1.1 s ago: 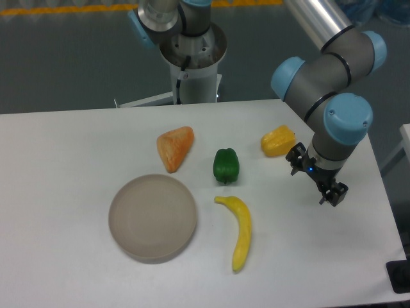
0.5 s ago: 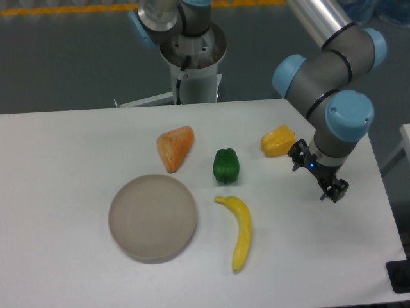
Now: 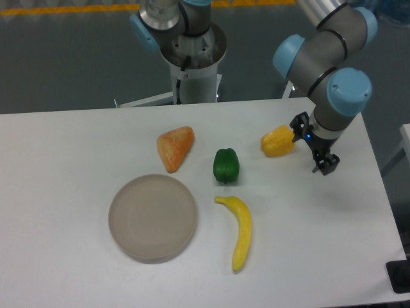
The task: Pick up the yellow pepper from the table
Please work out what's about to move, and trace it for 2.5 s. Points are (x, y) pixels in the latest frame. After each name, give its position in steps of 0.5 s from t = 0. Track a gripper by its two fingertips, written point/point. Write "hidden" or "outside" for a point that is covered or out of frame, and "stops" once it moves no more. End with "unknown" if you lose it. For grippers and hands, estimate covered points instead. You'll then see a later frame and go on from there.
yellow bell pepper: (278, 141) (278, 141) (278, 141) (281, 143) (294, 154) (307, 171)
gripper: (317, 169)/(297, 141) (302, 155)/(285, 128) (286, 150)/(271, 123) (281, 153)/(272, 136) (294, 153)/(289, 145) (311, 179)/(304, 171)

